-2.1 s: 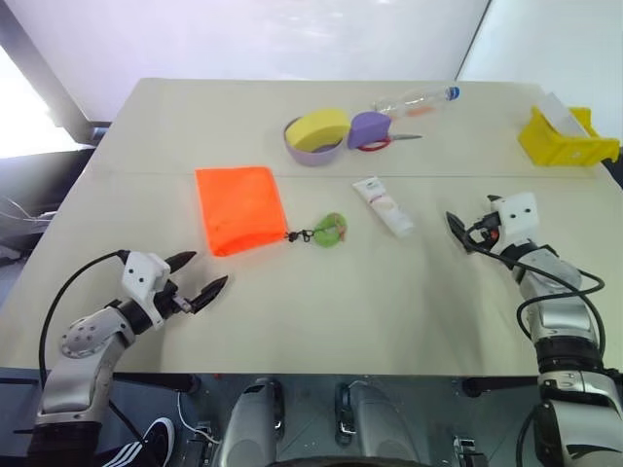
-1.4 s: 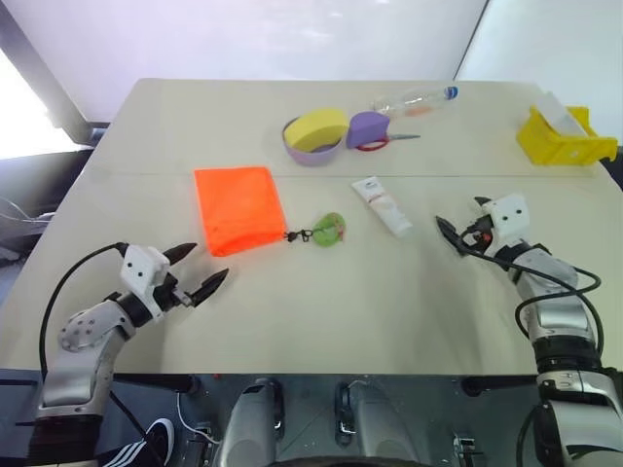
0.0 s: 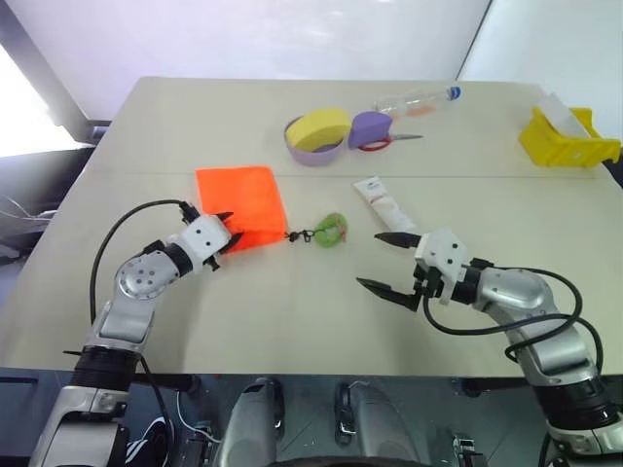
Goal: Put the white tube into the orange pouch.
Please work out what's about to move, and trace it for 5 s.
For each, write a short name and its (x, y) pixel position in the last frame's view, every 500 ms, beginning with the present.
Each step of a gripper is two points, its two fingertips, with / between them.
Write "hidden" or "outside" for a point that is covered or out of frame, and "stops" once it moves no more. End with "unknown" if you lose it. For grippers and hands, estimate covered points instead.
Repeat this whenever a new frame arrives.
orange drawstring pouch: (240, 209) (242, 210) (243, 214) (241, 213) (240, 214) (244, 217) (264, 231) (275, 244) stops
left gripper: (234, 212)/(244, 233) (238, 227)/(242, 235) (243, 230)/(253, 235) (241, 229)/(250, 234) (242, 231)/(252, 236) (247, 235)/(258, 239) (268, 248)/(281, 252) (277, 263)/(287, 269) (280, 267)/(289, 274) (280, 265)/(288, 273) (276, 261)/(284, 270)
right gripper: (374, 235)/(355, 278) (375, 227)/(355, 268) (347, 212)/(326, 252) (277, 199)/(260, 239) (278, 208)/(272, 230) (283, 217)/(286, 225) (305, 233)/(309, 241) (319, 259)/(321, 267) (323, 264)/(324, 272) (331, 253)/(329, 271) (366, 217)/(344, 255)

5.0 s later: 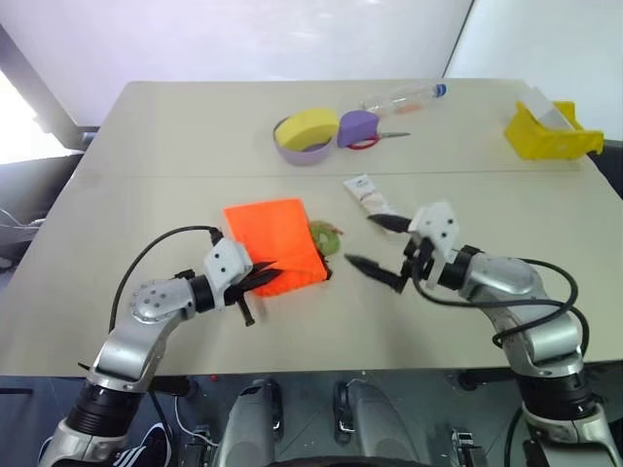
orange drawstring pouch: (275, 246) (276, 246) (275, 247) (275, 247) (275, 244) (275, 243) (278, 245) (277, 243) (268, 243) (262, 241) (252, 240)
white tube: (376, 204) (376, 204) (375, 204) (375, 199) (362, 250) (341, 284) (323, 279) (298, 259) (275, 252) (266, 249) (251, 248)
green plush charm: (325, 238) (325, 238) (324, 238) (324, 238) (326, 238) (326, 238) (326, 238) (325, 238) (315, 236) (311, 236) (309, 235)
left gripper: (276, 261)/(284, 270) (278, 257)/(285, 266) (277, 256)/(284, 266) (277, 257)/(283, 267) (277, 253)/(282, 263) (278, 256)/(288, 265) (283, 266)/(298, 272) (286, 268)/(301, 274) (282, 268)/(297, 274) (283, 256)/(297, 263) (277, 254)/(291, 259)
right gripper: (366, 217)/(344, 255) (397, 201)/(367, 222) (399, 204)/(375, 220) (403, 209)/(383, 225) (402, 261)/(383, 283) (379, 290)/(362, 316) (349, 281)/(332, 304) (328, 264)/(309, 280) (308, 255)/(293, 270) (300, 254)/(287, 270) (287, 258)/(278, 276)

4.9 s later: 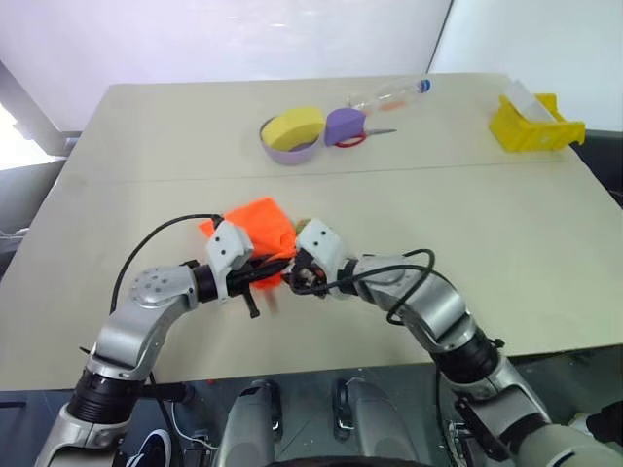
white tube: (252, 249) (244, 244) (250, 246) (256, 250) (261, 251) (263, 250) (265, 250) (261, 241) stops
green plush charm: (309, 235) (311, 235) (312, 235) (313, 235) (314, 235) (314, 235) (314, 235) (311, 235) (311, 235) (312, 235) (326, 233)
left gripper: (277, 254)/(292, 259) (274, 257)/(287, 262) (273, 259)/(286, 266) (267, 260)/(279, 267) (258, 258)/(270, 265) (255, 258)/(267, 265) (256, 260)/(267, 268) (258, 267)/(273, 270) stops
right gripper: (289, 259)/(280, 276) (277, 255)/(269, 275) (282, 257)/(268, 283) (289, 259)/(270, 294) (298, 260)/(285, 293) (298, 272)/(288, 291) (291, 293)/(287, 299) (297, 256)/(294, 262) (289, 259)/(286, 264) (318, 234)/(316, 239) (330, 230)/(328, 235)

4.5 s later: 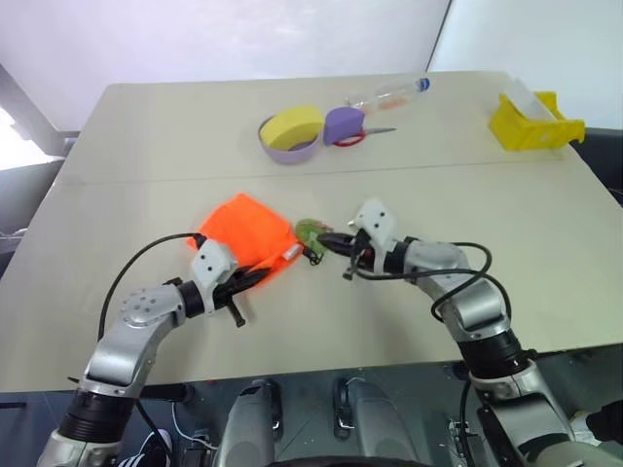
orange drawstring pouch: (245, 242) (247, 242) (248, 242) (249, 242) (253, 242) (259, 243) (258, 243) (257, 243) (255, 243) stops
green plush charm: (312, 235) (326, 233) (340, 231) (369, 223) (376, 200) (382, 206) (375, 197) (370, 192) (370, 193) (371, 197) (366, 201)
left gripper: (256, 265)/(272, 269) (256, 266)/(271, 270) (256, 268)/(271, 272) (257, 270)/(272, 273) (261, 270)/(276, 274) (286, 228)/(304, 259) (312, 219)/(333, 248) (334, 218)/(353, 241) (339, 228)/(344, 234) (327, 226)/(333, 233) (321, 228)/(327, 234)
right gripper: (318, 234)/(316, 239) (330, 230)/(328, 235) (341, 225)/(340, 231) (370, 214)/(369, 220) (377, 190)/(376, 196) (383, 196)/(382, 201) (376, 186)/(376, 192) (371, 182)/(370, 188) (371, 183)/(370, 188) (372, 186)/(371, 191) (367, 191)/(366, 196)

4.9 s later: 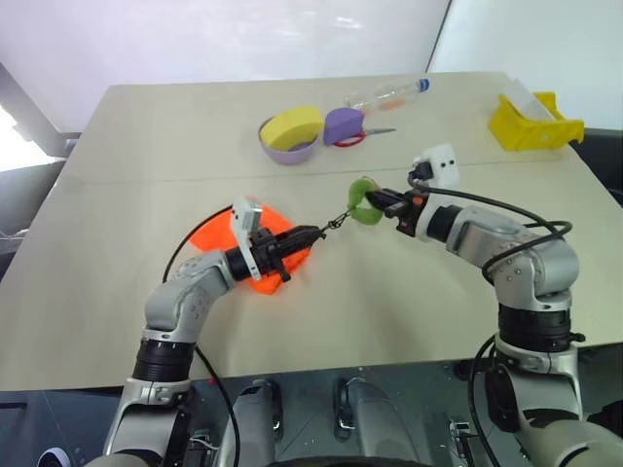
left gripper: (320, 228)/(325, 233) (322, 227)/(335, 237) (324, 226)/(345, 241) (325, 227)/(352, 246) (330, 224)/(349, 236) (336, 222)/(345, 227) (325, 222)/(346, 236) (319, 218)/(347, 240) (314, 212)/(349, 241) (317, 213)/(346, 237) (320, 214)/(343, 232)
right gripper: (367, 192)/(366, 197) (366, 191)/(365, 195) (366, 190)/(365, 194) (365, 189)/(364, 194) (365, 189)/(364, 194) (365, 190)/(364, 195) (365, 188)/(364, 193) (363, 187)/(362, 192) (360, 185)/(359, 190) (358, 185)/(357, 190) (355, 186)/(354, 190)

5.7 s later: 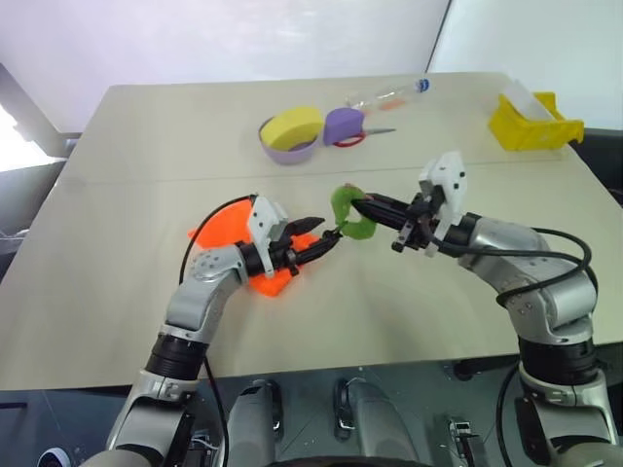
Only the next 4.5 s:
green plush charm: (352, 212) (346, 218) (346, 218) (346, 218) (353, 213) (392, 189) (400, 192) (407, 195) (404, 200) (383, 213)
left gripper: (325, 220)/(342, 233) (323, 222)/(334, 236) (328, 227)/(341, 248) (331, 232)/(340, 247) (333, 236)/(336, 245) (322, 227)/(324, 234) (303, 252)/(305, 261) (288, 271)/(289, 281) (288, 255)/(292, 270) (284, 210)/(298, 239)
right gripper: (352, 199)/(350, 203) (345, 204)/(343, 209) (345, 204)/(343, 209) (344, 204)/(342, 209) (352, 200)/(350, 205) (395, 179)/(394, 184) (403, 183)/(402, 189) (411, 187)/(410, 193) (414, 194)/(408, 203) (412, 215)/(383, 235)

